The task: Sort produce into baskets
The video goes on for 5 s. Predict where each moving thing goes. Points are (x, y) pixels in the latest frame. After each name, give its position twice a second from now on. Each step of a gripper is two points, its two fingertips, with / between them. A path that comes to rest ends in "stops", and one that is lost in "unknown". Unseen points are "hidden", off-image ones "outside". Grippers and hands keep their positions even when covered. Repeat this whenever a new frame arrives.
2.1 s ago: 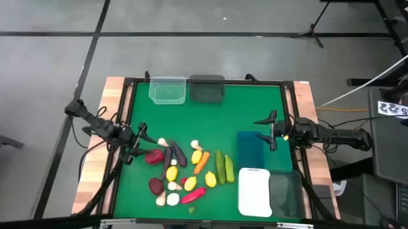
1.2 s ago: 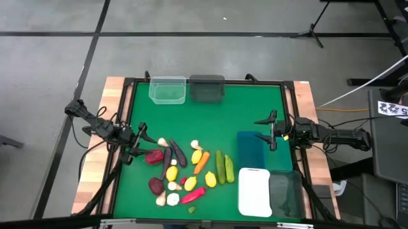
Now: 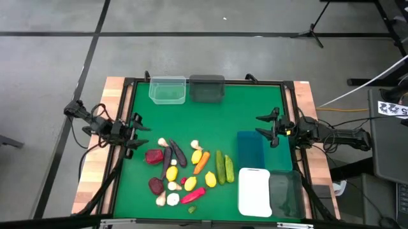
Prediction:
red-yellow pomegranate: (154, 156) (154, 156) (154, 156) (154, 156) (154, 156) (154, 156) (154, 156) (154, 156) (154, 155) (155, 154) (157, 149)
robot's left gripper: (151, 129)/(149, 139) (148, 111)/(147, 119) (159, 115)/(159, 123) (157, 143)/(159, 151) (145, 147)/(148, 155) (142, 150)/(145, 158) (140, 158)/(143, 165) (139, 156)/(143, 163) (142, 154)/(146, 161) (143, 153)/(145, 157) (147, 151)/(147, 151)
robot's right gripper: (255, 129)/(256, 118) (263, 114)/(265, 103) (233, 129)/(231, 117) (223, 134)/(220, 122) (219, 134)/(217, 122) (218, 132)/(216, 120) (218, 132)/(216, 120) (219, 132)/(217, 120) (219, 132)/(217, 120) (219, 132)/(217, 120) (215, 131)/(213, 118)

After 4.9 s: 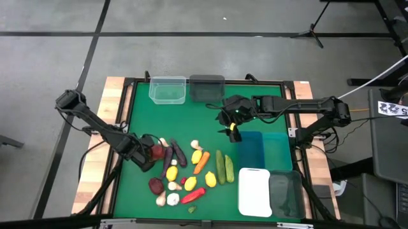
red-yellow pomegranate: (156, 152) (159, 135) (177, 124) (186, 115) (187, 118) (190, 118) (192, 119) (192, 119) (195, 120) (202, 123) (231, 131)
robot's left gripper: (146, 153)/(146, 153) (151, 139)/(151, 139) (169, 127)/(169, 127) (176, 118)/(176, 118) (179, 120)/(179, 120) (182, 120)/(182, 120) (184, 119)/(184, 119) (184, 119)/(184, 119) (184, 118)/(185, 119) (180, 123)/(182, 132) (177, 123)/(179, 133)
robot's right gripper: (218, 132)/(216, 120) (210, 127)/(207, 115) (203, 124)/(202, 107) (200, 123)/(199, 106) (194, 125)/(192, 108) (192, 125)/(191, 109) (193, 127)/(191, 111) (193, 126)/(191, 113) (193, 126)/(191, 113) (199, 128)/(197, 115) (233, 139)/(232, 127)

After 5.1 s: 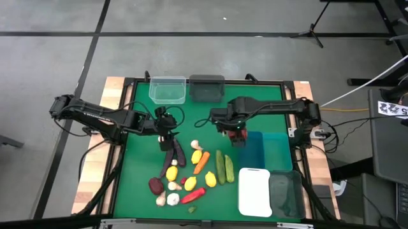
red-yellow pomegranate: (237, 133) (258, 142) (269, 162) (281, 181) (285, 198) (286, 208) stops
robot's left gripper: (177, 123)/(179, 133) (178, 123)/(180, 133) (180, 123)/(182, 132) (180, 123)/(182, 132) (179, 123)/(182, 132) (183, 132)/(183, 142) (168, 159)/(165, 169) (161, 184)/(154, 193) (161, 184)/(154, 192) (160, 183)/(155, 191) (160, 180)/(156, 189)
robot's right gripper: (236, 139)/(235, 126) (258, 148)/(263, 136) (277, 181)/(286, 172) (281, 191)/(291, 182) (281, 192)/(292, 182) (264, 185)/(272, 174) (252, 167)/(258, 151) (251, 163)/(255, 147) stops

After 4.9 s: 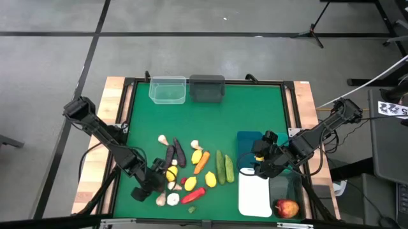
dark red onion: hidden (157, 182) (157, 181) (164, 170) (182, 147) (194, 138) (201, 136) (202, 133) (203, 133) (205, 132) (208, 131)
robot's left gripper: (160, 181)/(156, 189) (160, 177)/(154, 190) (159, 179)/(153, 191) (164, 172)/(160, 183) (187, 143)/(184, 157) (194, 128)/(192, 146) (201, 127)/(199, 145) (202, 124)/(200, 142) (204, 126)/(202, 143) (205, 123)/(203, 140) (205, 122)/(204, 140)
robot's right gripper: (250, 163)/(255, 146) (250, 164)/(255, 148) (250, 164)/(255, 148) (246, 157)/(252, 140) (238, 144)/(246, 127) (222, 143)/(229, 123) (210, 143)/(215, 121) (209, 142)/(213, 120) (203, 140)/(207, 118) stops

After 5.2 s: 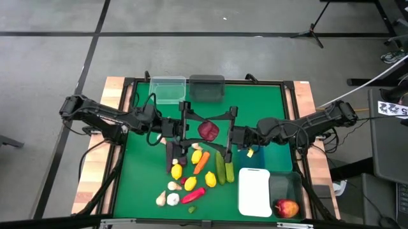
dark red onion: (208, 130) (208, 130) (208, 129) (207, 129) (208, 128) (233, 136) (263, 160) (283, 186) stops
robot's left gripper: (207, 123)/(206, 140) (207, 122)/(206, 140) (207, 122)/(206, 140) (209, 120)/(208, 141) (201, 120)/(203, 141) (195, 123)/(195, 143) (190, 126)/(190, 145) (189, 127)/(189, 145) (188, 128)/(188, 146) (174, 138)/(170, 154) (173, 150)/(163, 161)
robot's right gripper: (203, 142)/(206, 119) (203, 139)/(207, 117) (203, 135)/(206, 120) (203, 136)/(206, 121) (204, 135)/(207, 120) (227, 141)/(229, 128) (272, 176)/(276, 165) (282, 197)/(290, 188) (281, 195)/(291, 184) (280, 194)/(291, 182) (276, 192)/(287, 179)

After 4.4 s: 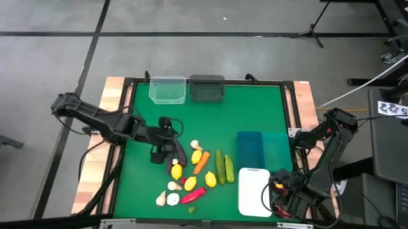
purple eggplant: (169, 158) (169, 158) (168, 157) (171, 155) (182, 144) (193, 134) (203, 128) (211, 128) (214, 128) stops
robot's left gripper: (178, 135)/(175, 152) (173, 149)/(163, 161) (173, 152)/(161, 160) (170, 151)/(163, 157) (174, 148)/(171, 152) (194, 130)/(193, 136) (213, 126)/(212, 133) (219, 125)/(218, 133) (220, 126)/(219, 134) stops
robot's right gripper: (280, 195)/(291, 183) (276, 191)/(287, 179) (275, 191)/(285, 179) (273, 189)/(283, 177) (262, 180)/(272, 167) (250, 158)/(260, 141) (241, 133)/(255, 120) (229, 155)/(238, 136) (237, 156)/(243, 136) (255, 148)/(260, 127) (226, 141)/(228, 121)

